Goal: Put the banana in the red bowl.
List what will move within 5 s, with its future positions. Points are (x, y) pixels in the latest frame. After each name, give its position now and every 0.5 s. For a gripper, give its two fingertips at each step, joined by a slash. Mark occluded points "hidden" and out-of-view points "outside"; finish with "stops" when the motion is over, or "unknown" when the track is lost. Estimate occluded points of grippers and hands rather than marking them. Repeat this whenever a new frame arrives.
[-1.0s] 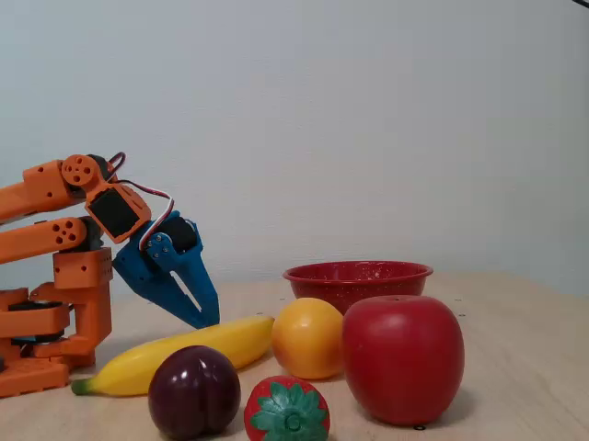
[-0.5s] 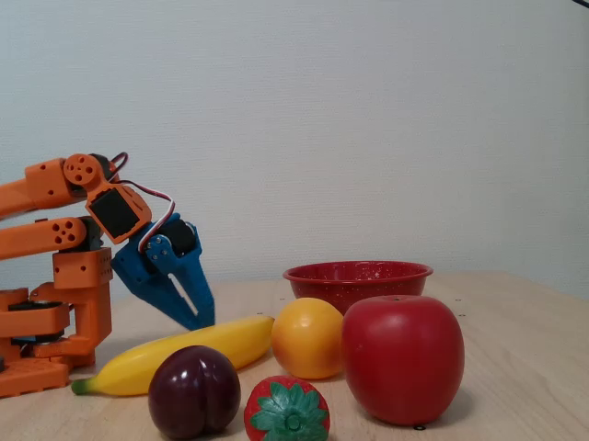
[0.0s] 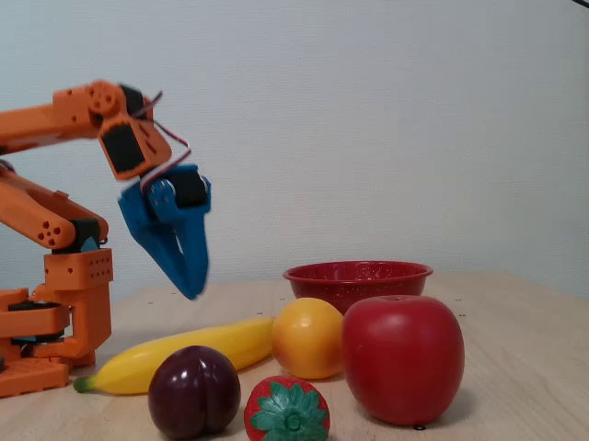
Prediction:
yellow banana: (182, 356) (182, 356) (182, 356) (182, 356) (182, 356) (182, 356) (182, 358) (168, 335) (200, 237) (293, 186) (335, 233)
blue robot gripper: (191, 300)/(201, 294) (177, 304)/(222, 289) (187, 311)/(236, 300) (182, 324)/(231, 322) (166, 342)/(214, 351) (171, 356)/(225, 367) (192, 361)/(237, 376) (179, 336)/(222, 355) (209, 239)/(257, 246) (289, 190)/(338, 178) (332, 245)/(371, 230)

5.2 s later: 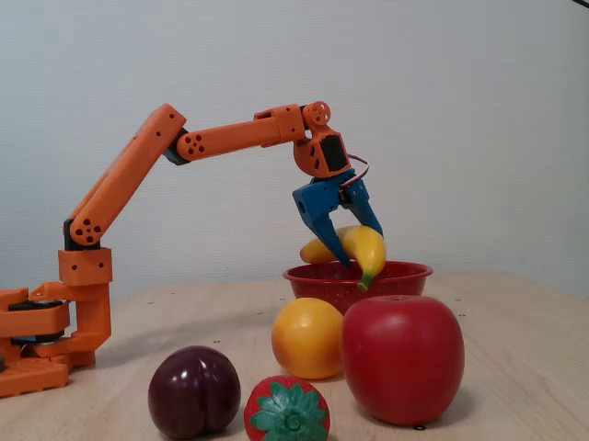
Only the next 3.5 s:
yellow banana: (352, 252) (349, 258) (345, 265) stops
blue robot gripper: (350, 267)/(384, 251) (359, 231)/(380, 218) (369, 194)/(377, 186) (314, 137)/(318, 130) (245, 163)/(249, 154) (259, 302)/(264, 294) (249, 314)/(254, 307) (241, 324)/(247, 317)

